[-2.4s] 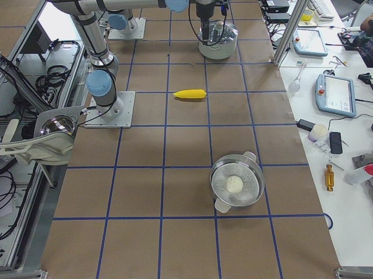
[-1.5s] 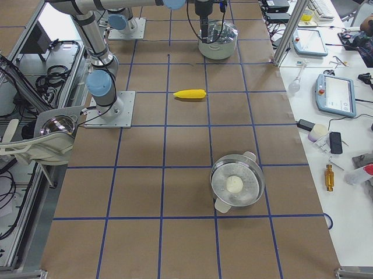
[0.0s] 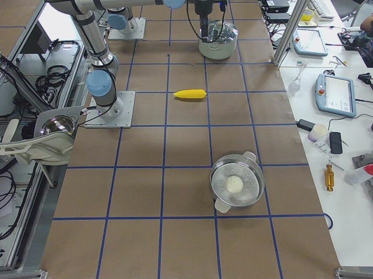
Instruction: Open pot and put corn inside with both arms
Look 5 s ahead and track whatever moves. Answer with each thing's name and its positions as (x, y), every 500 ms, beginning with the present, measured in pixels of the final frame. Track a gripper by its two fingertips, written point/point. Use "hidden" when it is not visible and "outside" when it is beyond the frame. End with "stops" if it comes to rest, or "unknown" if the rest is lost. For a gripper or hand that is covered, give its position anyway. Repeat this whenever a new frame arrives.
glass pot lid: (219, 31) (219, 31) (219, 31) (219, 31) (219, 31) (219, 31) (220, 29) (220, 24) (220, 14) (218, 7) (214, 6)
right gripper: outside outside (220, 24)/(220, 19) (221, 29)/(220, 25) (221, 29)/(220, 25) (221, 29)/(220, 26) (221, 28)/(221, 25) (221, 23)/(221, 20) (221, 12)/(220, 9) (219, 5)/(218, 2) (215, 4)/(213, 2)

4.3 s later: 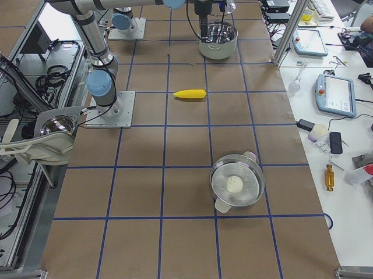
yellow corn cob: (191, 94) (191, 94) (191, 94) (191, 94) (191, 94) (191, 94) (191, 94) (191, 94) (194, 92) (198, 88) (212, 66)
glass pot lid: (219, 7) (215, 7) (211, 8) (207, 13) (205, 16) stops
left gripper: (204, 42)/(204, 38) (204, 42)/(204, 38) (205, 43)/(205, 39) (205, 47)/(205, 43) (202, 64)/(202, 60) (198, 81)/(199, 76) (192, 95)/(192, 89) (192, 98)/(192, 92) (195, 95)/(195, 91) (199, 91)/(199, 87) (214, 70)/(214, 65)
right gripper: (220, 5)/(220, 2) (216, 4)/(215, 2) (212, 6)/(210, 3) (209, 10)/(206, 8) (208, 13)/(204, 12) (207, 14)/(203, 13) (208, 10)/(201, 9) outside outside outside outside

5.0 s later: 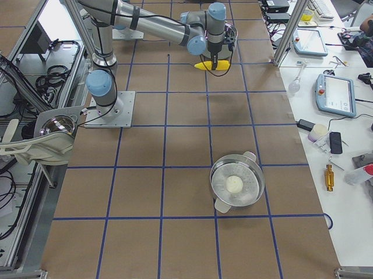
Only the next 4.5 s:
yellow corn cob: (213, 66) (217, 44) (219, 31) (218, 34) (217, 38) stops
left gripper: (214, 69)/(214, 65) (217, 48)/(217, 43) (219, 34)/(219, 30) (217, 36)/(217, 31) (216, 38)/(216, 33) (216, 36)/(216, 32) (215, 33)/(215, 28) (202, 31)/(202, 26) (196, 31)/(196, 27) (198, 33)/(198, 29)

